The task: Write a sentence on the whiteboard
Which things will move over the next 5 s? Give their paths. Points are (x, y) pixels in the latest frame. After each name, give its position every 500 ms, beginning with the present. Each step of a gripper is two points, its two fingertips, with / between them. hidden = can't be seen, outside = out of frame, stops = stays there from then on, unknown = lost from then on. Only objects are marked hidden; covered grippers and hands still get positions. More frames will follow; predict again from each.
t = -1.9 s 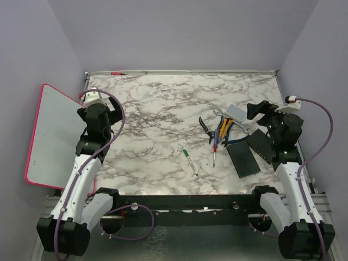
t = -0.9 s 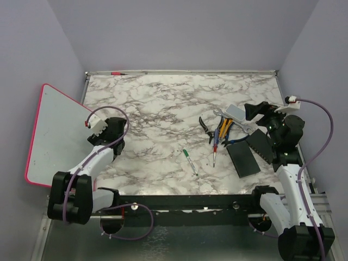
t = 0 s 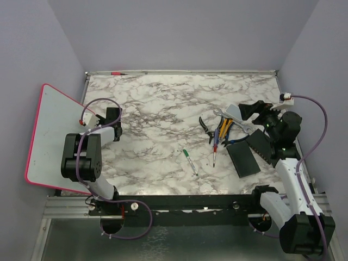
red-framed whiteboard: (62, 144) (62, 144) (61, 144) (61, 144) (62, 143) (64, 141) (72, 134) (81, 127) (93, 120) (108, 112) (125, 105)
robot's left gripper: (98, 137)/(102, 127) (98, 138)/(101, 129) (94, 137)/(96, 129) (94, 136)/(95, 133) (95, 135)/(96, 134) (102, 135)/(102, 134) (110, 133)/(111, 132) (117, 131)/(118, 130) (129, 127)/(130, 126) (142, 123)/(143, 122) (157, 120)/(158, 119)

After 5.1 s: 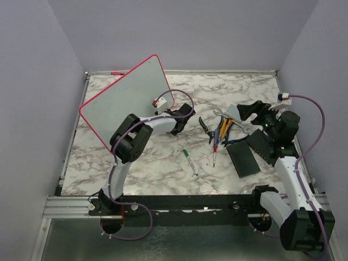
red-framed whiteboard: (129, 104) (136, 102) stops
white marker pen: (191, 163) (191, 163) (191, 163) (191, 163) (191, 163) (191, 163) (191, 163) (191, 163) hidden (185, 142) (184, 140)
green marker cap: (185, 153) (185, 153) (185, 153) (185, 153) (185, 153) (185, 153) (185, 153) (185, 153) hidden (180, 130) (178, 129)
robot's left gripper: (160, 119)/(161, 119) (166, 118)/(167, 118) (166, 121)/(174, 115) (165, 121)/(180, 112) (166, 115)/(185, 114) (165, 121)/(182, 125) (160, 124)/(176, 130) (161, 121)/(177, 129) (166, 122)/(181, 133) (165, 120)/(180, 123) (171, 121)/(181, 119)
robot's right gripper: (239, 105)/(254, 107) (239, 105)/(254, 107) (239, 105)/(254, 107) (239, 106)/(254, 108) (235, 109)/(248, 113) (201, 141)/(212, 141) (193, 165)/(202, 163) (192, 169)/(198, 167) (194, 168)/(195, 168) (188, 152)/(189, 151) (186, 145)/(186, 145)

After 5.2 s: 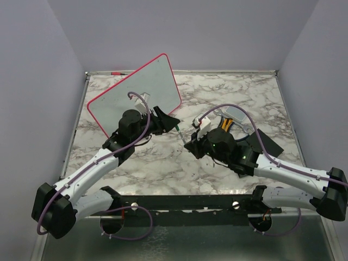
white marker pen: (184, 140) (185, 130) (185, 121) (182, 113) (181, 111) (179, 111) (178, 111) (177, 111) (178, 113) (179, 116) (179, 116)
green marker cap: (177, 128) (175, 119) (173, 111) (168, 105) (167, 105) (166, 104) (165, 105) (164, 104) (165, 106) (167, 109) (166, 109)
robot's left gripper: (173, 121)/(179, 120) (177, 120)/(177, 120) (174, 104)/(174, 103) (166, 96)/(166, 96) (166, 97)/(166, 96) (164, 97)/(164, 97) (164, 97)/(164, 97) (163, 96)/(163, 96) (163, 97)/(163, 97) (164, 100)/(164, 99) (163, 100)/(163, 100)
robot's right gripper: (186, 144)/(186, 144) (183, 145)/(188, 140) (178, 130)/(193, 120) (187, 115)/(193, 107) (180, 115)/(184, 109) (176, 115)/(179, 111) (176, 115)/(178, 113) (177, 112)/(177, 112) (178, 114)/(178, 114) (180, 117)/(180, 116) (179, 117)/(180, 117)

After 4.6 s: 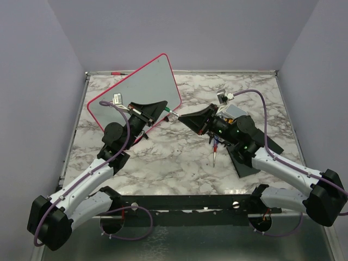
white marker pen: (179, 116) (179, 116) (178, 117) (203, 107) (220, 102) (223, 106) (223, 109) stops
green marker cap: (167, 109) (165, 109) (143, 94) (165, 114) (179, 126) hidden hidden hidden (190, 150) stops
robot's left gripper: (164, 100)/(164, 99) (162, 99)/(162, 99) (139, 87)/(139, 86) (152, 83)/(153, 83) (186, 133)/(186, 133) (194, 147)/(194, 148) (193, 150)/(199, 152) (187, 142)/(203, 148) (185, 122)/(202, 131) (148, 79)/(169, 84) (94, 76)/(114, 75)
robot's right gripper: (180, 117)/(180, 116) (179, 117)/(180, 117) (182, 120)/(182, 120) (198, 110)/(199, 110) (224, 103)/(225, 103) (224, 108)/(225, 108) (225, 111)/(225, 111) stops

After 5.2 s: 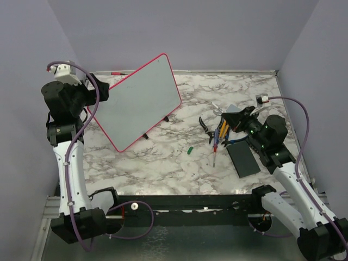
red-framed whiteboard: (136, 102) (136, 102) (136, 102) (136, 102) (137, 102) (140, 102) (143, 102) (145, 102) (147, 101) (149, 101) (157, 101)
white marker pen: (222, 111) (215, 112) (213, 113) (212, 114) (211, 113) stops
robot's left gripper: (87, 86)/(106, 83) (83, 97)/(103, 92) (84, 102)/(102, 97) (89, 103)/(104, 99) (95, 105)/(108, 103) (100, 107)/(107, 106) (105, 111)/(109, 111) (118, 114)/(118, 114) (124, 115)/(124, 115) (125, 115)/(125, 115) (130, 115)/(130, 115)
robot's right gripper: (224, 113)/(224, 113) (218, 114)/(218, 113) (216, 115)/(217, 115) (215, 116)/(215, 116) (214, 116)/(214, 116) (214, 115)/(214, 115) (213, 116)/(214, 115) (214, 115)/(214, 114) stops

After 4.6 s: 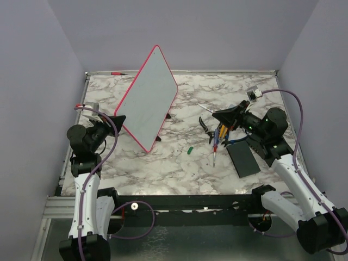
red-framed whiteboard: (149, 101) (159, 101) (169, 102) (176, 102) stops
white marker pen: (210, 111) (210, 111) (209, 111) (202, 113) (179, 115) (170, 114) (165, 117) (163, 121) (166, 129) (168, 130) (166, 123)
robot's left gripper: (125, 115)/(125, 115) (132, 115)/(132, 115) (143, 113)/(143, 113) (147, 112)/(147, 112) stops
robot's right gripper: (214, 113)/(215, 112) (214, 113)/(215, 112) (214, 113)/(215, 112) (204, 117)/(204, 117) (181, 115)/(181, 115) (171, 116)/(171, 115) (167, 119)/(167, 118) (165, 121)/(165, 120) (168, 132)/(168, 131) (170, 129)/(170, 128) (167, 123)/(167, 122)

